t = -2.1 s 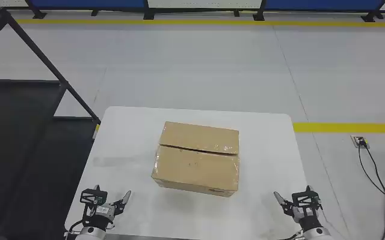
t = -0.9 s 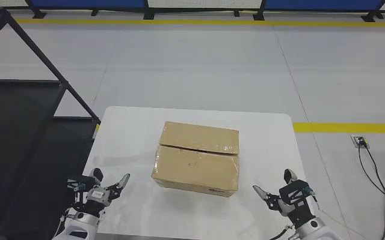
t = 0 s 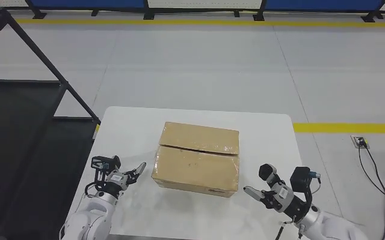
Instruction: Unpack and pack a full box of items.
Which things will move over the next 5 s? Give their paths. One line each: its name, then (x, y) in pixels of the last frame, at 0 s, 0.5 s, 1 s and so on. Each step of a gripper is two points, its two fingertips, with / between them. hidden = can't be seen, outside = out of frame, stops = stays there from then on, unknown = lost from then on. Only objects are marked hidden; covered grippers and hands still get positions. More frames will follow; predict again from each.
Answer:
brown cardboard box: (197, 159) (197, 159) (200, 160) (203, 160) (203, 160) (203, 160) (203, 160) (203, 163) (203, 170) stops
left gripper: (116, 157)/(145, 163) (127, 157)/(155, 166) (133, 157)/(159, 168) (133, 159)/(159, 170) (115, 157)/(145, 163) (117, 156)/(147, 164) (119, 156)/(149, 165) (131, 162)/(158, 179) (143, 172)/(167, 196) (145, 173)/(169, 197) (146, 174)/(169, 198)
right gripper: (244, 188)/(265, 167) (242, 179)/(263, 163) (242, 178)/(262, 162) (242, 175)/(261, 160) (247, 164)/(256, 155) (246, 173)/(250, 161) (245, 183)/(244, 166) (244, 201)/(242, 179) (244, 215)/(243, 189) (244, 209)/(242, 185) (241, 195)/(237, 180)

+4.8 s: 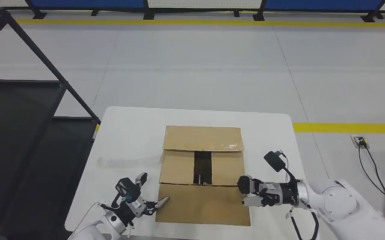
brown cardboard box: (203, 172) (203, 172) (203, 172) (203, 172) (203, 172) (203, 166) stops
left gripper: (146, 173)/(169, 197) (146, 176)/(169, 200) (145, 177)/(169, 201) (145, 177)/(168, 202) (148, 178)/(170, 202) (148, 180)/(172, 205) (149, 182)/(172, 207) (150, 183)/(173, 208) (151, 184)/(173, 209) (153, 185)/(175, 211) (144, 183)/(169, 207)
right gripper: (242, 202)/(239, 182) (238, 185)/(234, 176) (231, 152)/(231, 162) (230, 145)/(231, 160) (234, 132)/(230, 150) (232, 107)/(228, 128) (229, 96)/(226, 118) (224, 93)/(224, 117) (220, 90)/(223, 115) (220, 89)/(222, 114) (215, 91)/(217, 115)

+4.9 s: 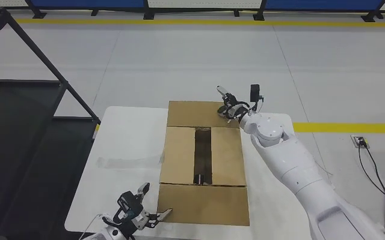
left gripper: (149, 184)/(172, 209) (128, 180)/(155, 197) (109, 176)/(139, 186) (105, 177)/(134, 188) (107, 178)/(137, 190) (119, 173)/(149, 187) (130, 168)/(161, 185) (130, 164)/(162, 180) (122, 160)/(155, 174) (115, 162)/(149, 174) (109, 165)/(143, 174)
right gripper: (217, 87)/(219, 111) (204, 107)/(210, 129) (192, 125)/(202, 146) (182, 133)/(196, 151) (180, 131)/(193, 149) (171, 130)/(182, 147) (161, 129)/(171, 144) (157, 130)/(167, 145) (157, 134)/(167, 148) (171, 128)/(178, 142) (184, 124)/(188, 138)

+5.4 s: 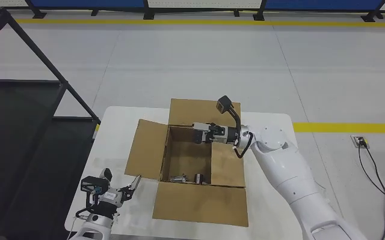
left gripper: (107, 169)/(141, 176) (104, 171)/(137, 177) (103, 171)/(136, 176) (104, 168)/(137, 174) (106, 162)/(140, 170) (108, 157)/(143, 166) (108, 162)/(139, 170) (105, 165)/(136, 171) (96, 162)/(130, 170) (89, 153)/(126, 162) (117, 144)/(153, 159)
right gripper: (192, 125)/(196, 139) (194, 126)/(196, 140) (194, 127)/(195, 141) (197, 126)/(197, 140) (202, 126)/(201, 140) (208, 126)/(205, 140) (210, 125)/(207, 139) (212, 125)/(208, 139) (217, 125)/(214, 138) (227, 128)/(224, 137) (251, 138)/(249, 142)

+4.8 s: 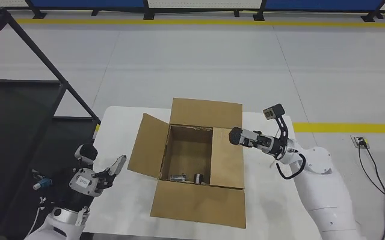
brown cardboard box: (196, 161) (196, 161) (196, 161) (196, 161) (196, 161) (197, 161) (199, 161) (201, 161) (202, 160) stops
left gripper: (87, 147)/(125, 157) (164, 140)/(195, 161) (177, 141)/(206, 158) (192, 146)/(217, 158) (212, 149)/(236, 161) (227, 141)/(254, 158) (240, 142)/(267, 162) (251, 144)/(278, 165) (256, 149)/(283, 168) (261, 153)/(287, 171) (250, 140)/(280, 155)
right gripper: (234, 131)/(231, 137) (276, 150)/(275, 149) (280, 158)/(279, 156) (283, 157)/(282, 155) (290, 158)/(289, 156) (301, 154)/(299, 152) (315, 160)/(313, 158) (327, 165)/(325, 163) (329, 165)/(327, 163) (331, 165)/(329, 163) (327, 159)/(325, 157)

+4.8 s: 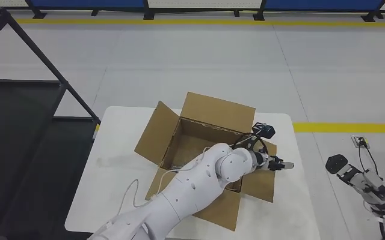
left gripper: (265, 149)/(294, 166) (226, 126)/(259, 140) (159, 149)/(191, 156) (138, 151)/(152, 150) (118, 153)/(114, 143) (112, 157)/(100, 145) (99, 159)/(83, 148) (95, 162)/(78, 151) (117, 158)/(115, 144) (127, 155)/(127, 140) (134, 152)/(137, 139)
right gripper: (330, 164)/(328, 162) (321, 152)/(319, 150) (298, 139)/(295, 137) (264, 139)/(277, 131) (230, 139)/(259, 125) (212, 131)/(246, 118) (202, 136)/(231, 128) (194, 138)/(221, 131) (192, 139)/(218, 132) (193, 139)/(220, 132) (197, 142)/(224, 134)

